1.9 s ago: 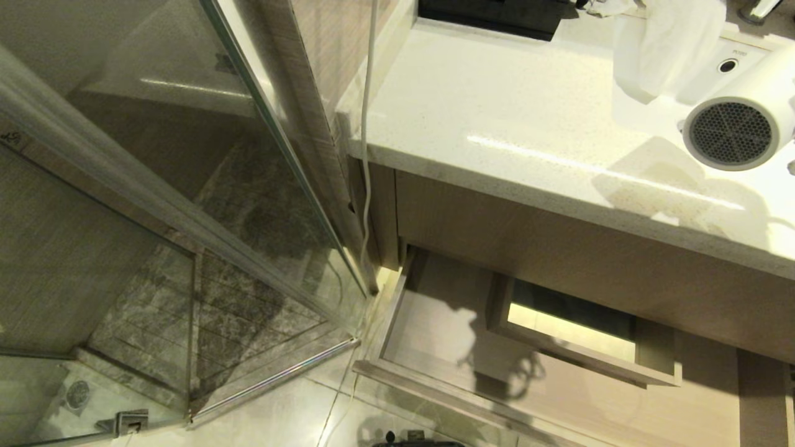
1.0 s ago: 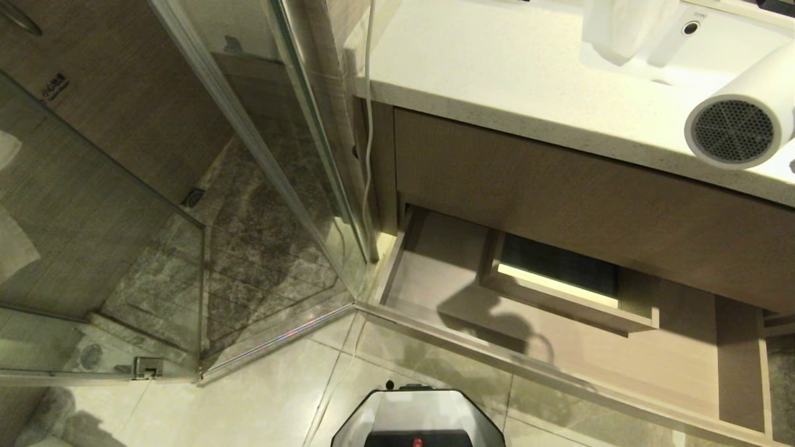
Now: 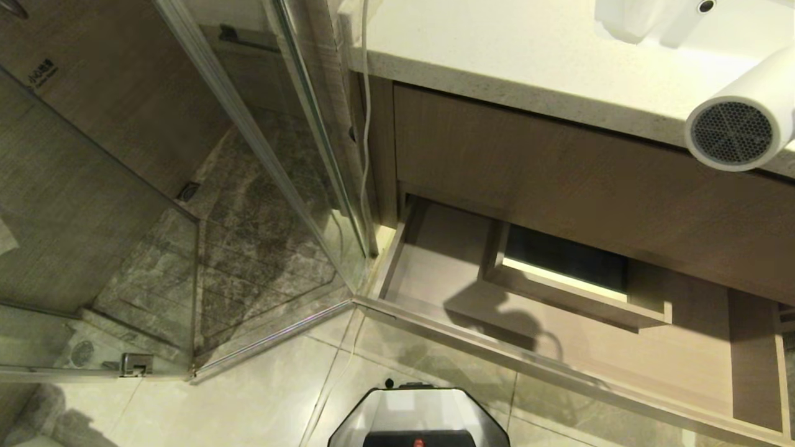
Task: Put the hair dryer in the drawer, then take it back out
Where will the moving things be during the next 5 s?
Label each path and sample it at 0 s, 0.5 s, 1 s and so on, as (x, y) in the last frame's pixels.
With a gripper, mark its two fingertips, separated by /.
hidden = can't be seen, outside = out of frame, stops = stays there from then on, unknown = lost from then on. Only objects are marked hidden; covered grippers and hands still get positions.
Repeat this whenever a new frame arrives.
white hair dryer: (750, 119) (750, 122) (750, 124) (748, 128) (749, 136) (752, 148) (761, 174) (775, 231) (785, 300) stops
light wooden drawer: (562, 310) (571, 304) (582, 301) (586, 310) (587, 311) (588, 312) (588, 312) (588, 312) (583, 310) (518, 284) (478, 268)
robot's right gripper: (794, 159)/outside outside outside outside outside outside outside outside outside stops

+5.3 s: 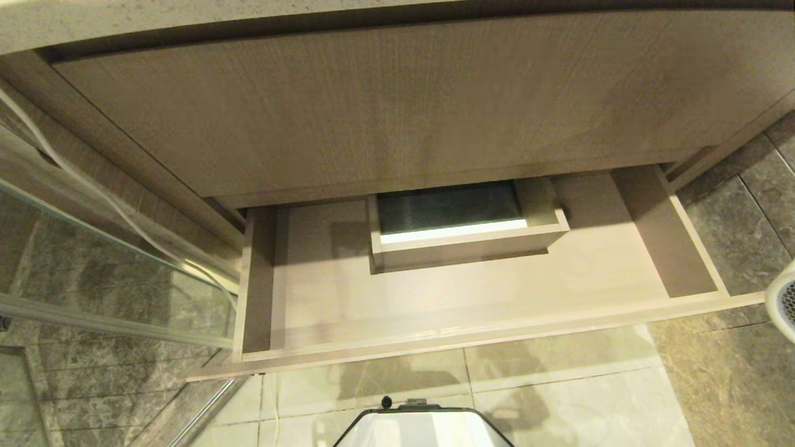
white hair dryer: (785, 300) (771, 249) (735, 239) (696, 231) (658, 223) (633, 221) (623, 225) (615, 230) (610, 231) stops
robot's right gripper: outside outside (788, 260)/outside (722, 262)/(743, 251) (658, 239)/(677, 230) (632, 232)/(649, 224) (620, 232)/(636, 224) (618, 238)/(635, 230) (611, 238)/(628, 231) (601, 243)/(631, 229) (610, 226)/(649, 205)

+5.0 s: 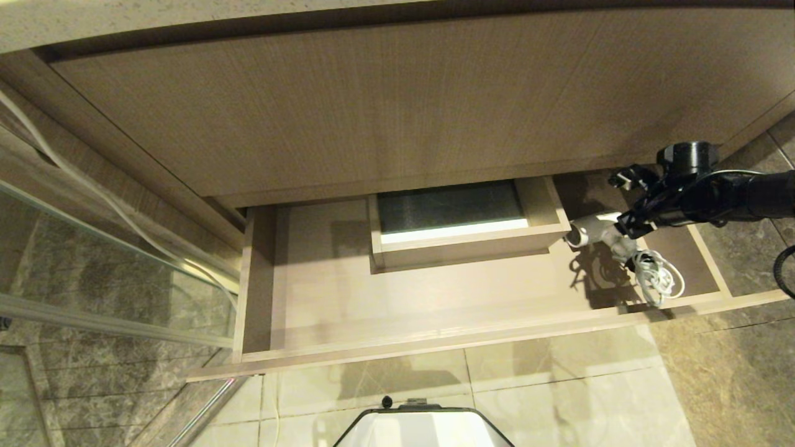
white hair dryer: (607, 236) (607, 236) (607, 236) (607, 236) (607, 236) (605, 231) (581, 183) hidden hidden hidden hidden
light wooden drawer: (475, 268) (475, 268) (475, 268) (475, 268) (475, 268) (474, 264) (458, 227) (457, 215) (455, 203) (453, 194) (453, 194)
robot's right gripper: (610, 226)/(649, 205) (662, 210)/(683, 196) (731, 289)/(733, 287) (732, 368)/(734, 367) (688, 344)/(689, 343) (671, 311)/(673, 310) (662, 244)/(663, 243) (663, 239)/(664, 238) (681, 251)/(683, 250) (663, 239)/(664, 238) (643, 272)/(641, 254)

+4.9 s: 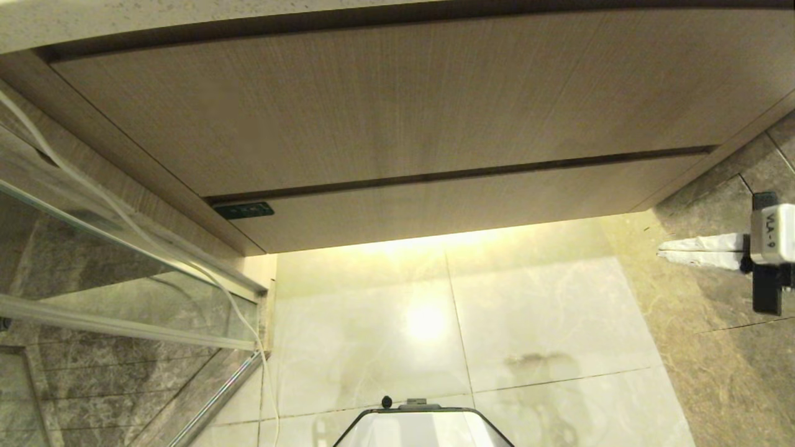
robot's right gripper: (654, 246)/(654, 243) (615, 285)/(603, 234) (589, 279)/(572, 220) (544, 278)/(539, 213) (503, 258)/(505, 193) (492, 250)/(493, 188) (493, 232)/(498, 175) (492, 228)/(499, 174) (484, 216)/(497, 164) (480, 213)/(496, 163) (492, 234)/(505, 186)

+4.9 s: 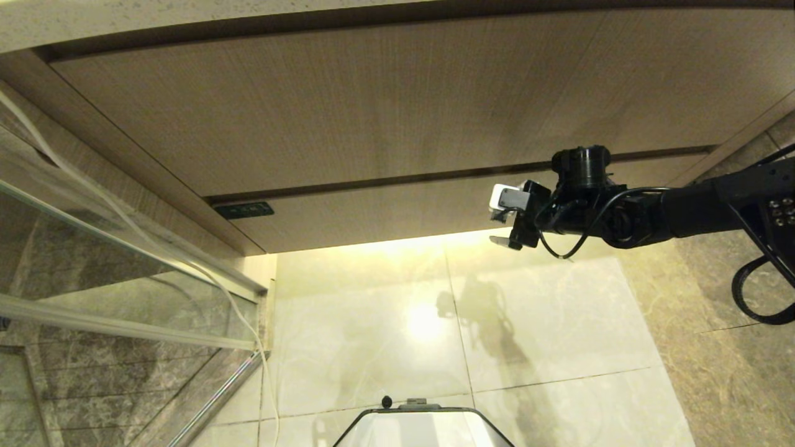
robot's right gripper: (488, 233)/(501, 185) (498, 233)/(512, 184) (494, 227)/(507, 174) (489, 216)/(504, 165) (485, 213)/(501, 163) (486, 206)/(505, 159) (497, 212)/(516, 166) (507, 222)/(526, 177) (514, 233)/(531, 187) (523, 236)/(539, 186) (520, 240)/(533, 183)

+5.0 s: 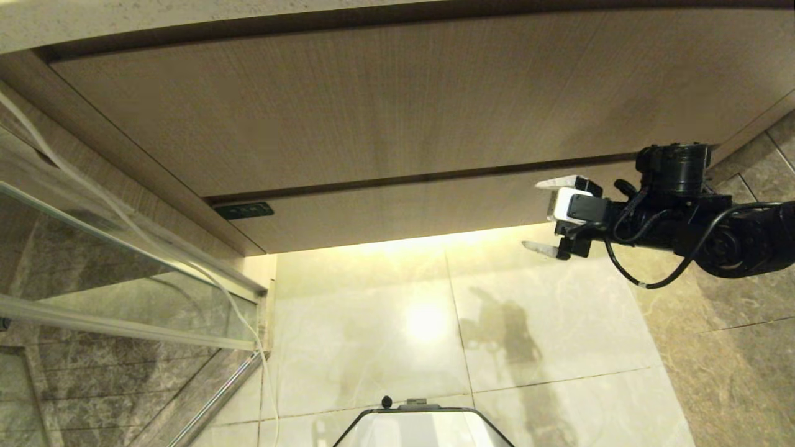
light wooden drawer: (453, 194) (453, 194) (453, 194) (453, 194) (453, 194) (453, 194) (453, 196) (454, 202) (457, 219) (461, 236) (456, 216)
robot's right gripper: (520, 240)/(533, 183) (502, 228)/(515, 173) (493, 219)/(507, 167) (491, 211)/(507, 162) (491, 206)/(507, 158) (496, 213)/(512, 166) (507, 228)/(519, 181) (513, 237)/(523, 190) (520, 250)/(528, 202) (535, 252)/(541, 201) (564, 236)/(575, 181)

